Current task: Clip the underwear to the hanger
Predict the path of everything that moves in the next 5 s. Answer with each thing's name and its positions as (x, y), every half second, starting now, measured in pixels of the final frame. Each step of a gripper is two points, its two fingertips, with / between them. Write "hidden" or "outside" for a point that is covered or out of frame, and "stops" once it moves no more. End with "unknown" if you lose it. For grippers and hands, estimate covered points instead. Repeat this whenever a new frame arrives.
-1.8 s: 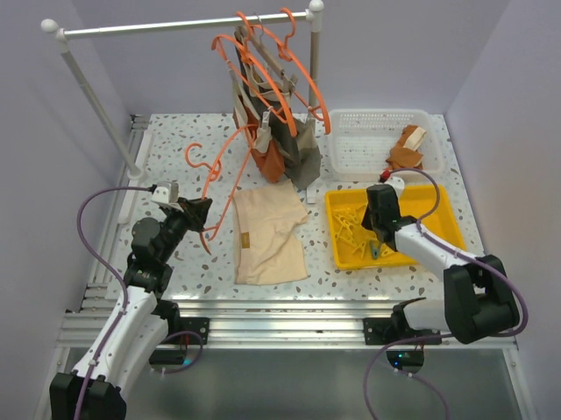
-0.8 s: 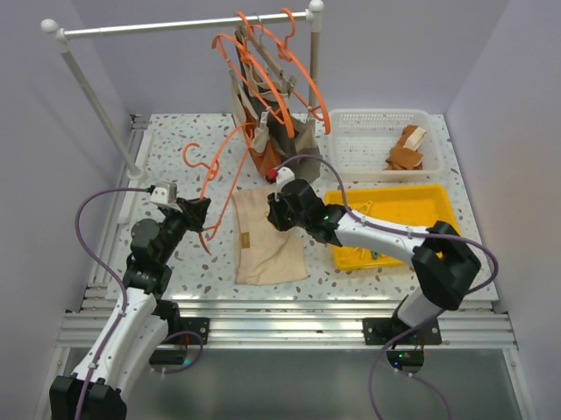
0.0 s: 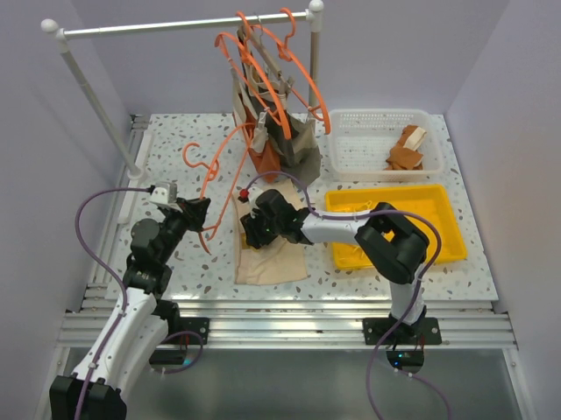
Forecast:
robot's right gripper: (248, 242)/(257, 235) (247, 237)/(260, 226) (251, 238)/(266, 228) (248, 239)/(264, 230) (252, 236)/(260, 231) (252, 236)/(260, 231) (254, 236)/(262, 232) (254, 231)/(263, 227) (247, 237)/(269, 225) (250, 237)/(266, 229) (252, 238)/(264, 233)

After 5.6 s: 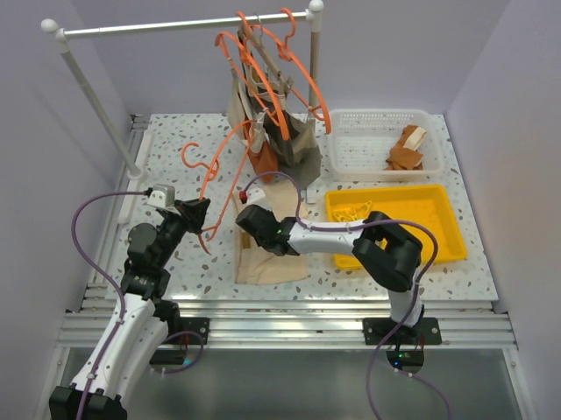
orange plastic hanger: (218, 177) (223, 179) (227, 182) (236, 189) (234, 191) (232, 191) (226, 192) (221, 192) (215, 192) (209, 192) (204, 193)
yellow clothespin: hidden hidden (233, 209) (224, 219) (224, 222) (225, 220) (227, 210) (229, 199) (223, 198) (218, 197) (210, 196)
rust underwear with cream waistband: (255, 136) (258, 136) (260, 137) (265, 145) (265, 144) (261, 140) (258, 138) (255, 136) (250, 134) (246, 132) (241, 131)
robot's left gripper: (205, 199)/(208, 199) (207, 199)/(209, 200) (214, 203)/(216, 204) (220, 212)/(221, 213) (218, 215)/(220, 216) (218, 215)/(220, 216) (214, 214)/(216, 215) (213, 214)/(215, 214) (213, 213)/(214, 214) (207, 212)/(208, 212) (203, 210)/(204, 210)
robot's right gripper: (263, 231)/(267, 229) (255, 212)/(259, 209) (231, 214)/(233, 209) (223, 224)/(224, 219) (223, 229)/(223, 224) (222, 223)/(222, 218) (232, 215)/(234, 209) (224, 200)/(228, 196) (223, 194)/(227, 190) (213, 194)/(217, 190) (205, 195)/(210, 192)

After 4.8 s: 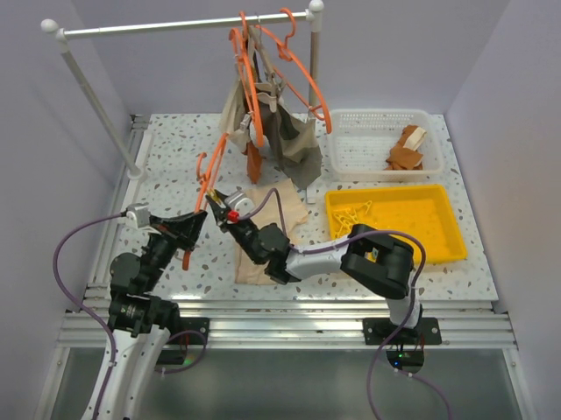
orange plastic hanger: (205, 192) (203, 193) (202, 194) (202, 194) (202, 194) (200, 194) (198, 194) (195, 194) (193, 193) (195, 195) (197, 196)
yellow clothespin: (214, 196) (208, 197) (207, 197) (207, 197) (207, 197) (205, 198) (204, 199) (201, 204) (200, 209) (206, 206) (207, 201)
orange hanger with white clips: (247, 79) (240, 79) (237, 79) (234, 79) (232, 79) (229, 79) (226, 79) (221, 79) stops
rust underwear with cream waistband: (243, 131) (239, 132) (238, 133) (239, 133) (239, 133) (233, 132) (229, 132) stops
robot's right gripper: (208, 194)/(213, 191) (203, 193)/(208, 190) (201, 197)/(206, 193) (201, 196)/(206, 193) (201, 196)/(206, 193) (199, 196)/(204, 194) (199, 198)/(204, 195) (196, 203)/(201, 200) (195, 207)/(200, 204) (204, 202)/(210, 200) (200, 196)/(206, 194)

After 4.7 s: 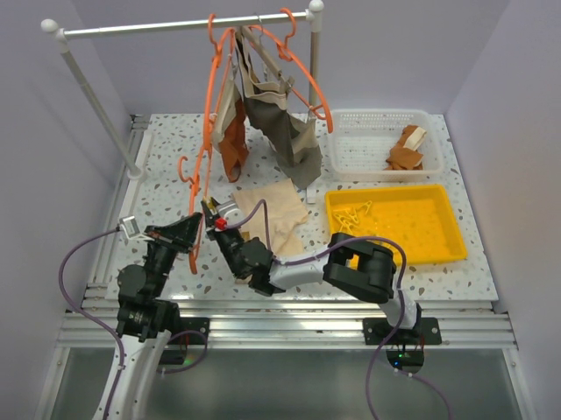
orange hanger with white clips: (216, 79) (217, 79) (217, 79) (216, 79) (216, 79) (216, 79) (218, 79) (218, 79) (215, 79) (205, 80) (199, 80)
rust underwear with cream waistband: (230, 132) (228, 131) (227, 131) (227, 131) (226, 131) (227, 131) (228, 131) (227, 131) (224, 131) (220, 131) (212, 131)
robot's right gripper: (204, 201)/(209, 198) (200, 196)/(206, 194) (203, 201)/(208, 199) (202, 201)/(208, 199) (201, 202)/(206, 200) (200, 202)/(206, 200) (202, 204)/(207, 202) (202, 208)/(207, 205) (199, 212)/(205, 210) (195, 221)/(200, 219) (195, 236)/(216, 224)

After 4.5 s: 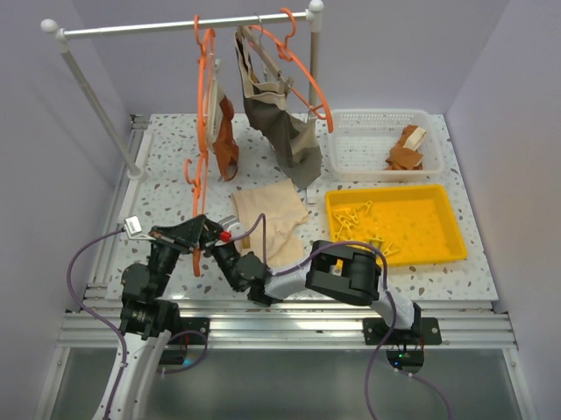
orange plastic hanger: (196, 199) (192, 199) (188, 199) (178, 198) (162, 197) (145, 185) (153, 164) (202, 177) (213, 204) (218, 214) (230, 216)
yellow clothespin: hidden hidden hidden hidden hidden hidden (162, 207) (196, 226) (205, 250) (210, 256) (220, 253)
orange hanger with white clips: (204, 80) (199, 80) (193, 80) (183, 81) (171, 82) (175, 81) (175, 81) (183, 82) (185, 80) stops
rust underwear with cream waistband: (220, 131) (211, 131) (202, 131) (193, 134) (186, 138) (199, 132) (198, 137) (194, 135) (196, 136) stops
robot's left gripper: (202, 215)/(202, 214) (202, 216)/(203, 215) (199, 214)/(199, 214) (184, 216)/(185, 216) (171, 210)/(172, 210) (160, 204)/(161, 204) (160, 211)/(161, 211) (194, 237)/(194, 238) (191, 275)/(190, 277) (193, 275)/(192, 277) (198, 261)/(197, 262)
robot's right gripper: (195, 221)/(200, 219) (195, 237)/(218, 224) (211, 249)/(236, 231) (226, 238)/(255, 220) (244, 243)/(272, 225) (261, 235)/(291, 219) (263, 219)/(291, 199) (257, 223)/(275, 194) (254, 211)/(259, 179) (253, 220)/(248, 182) (247, 216)/(242, 193)

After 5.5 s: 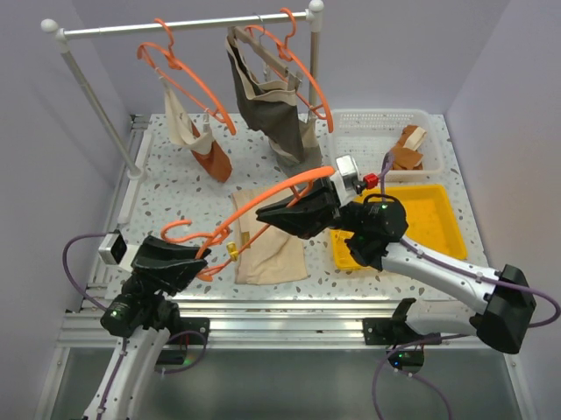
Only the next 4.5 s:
orange plastic hanger: (247, 219) (251, 208) (247, 200) (247, 196) (250, 190) (253, 192) (253, 195) (262, 197) (258, 202) (251, 202)
yellow clothespin: (233, 251) (240, 241) (236, 234) (237, 230) (241, 223) (244, 225) (245, 228) (252, 229) (251, 234) (248, 235)
robot's left gripper: (207, 248)/(204, 257) (216, 218)/(222, 233) (219, 218)/(227, 228) (212, 214)/(225, 224) (200, 210)/(221, 229) (218, 212)/(229, 239) (222, 213)/(232, 238) (205, 208)/(223, 232) (218, 206)/(233, 226) (225, 189)/(243, 209)
robot's right gripper: (258, 212)/(258, 211) (261, 201)/(261, 200) (259, 192)/(260, 191) (258, 188)/(258, 187) (262, 181)/(263, 180) (264, 186)/(264, 185) (263, 189)/(263, 188) (278, 189)/(279, 188) (266, 197)/(266, 196) (262, 195)/(263, 194)

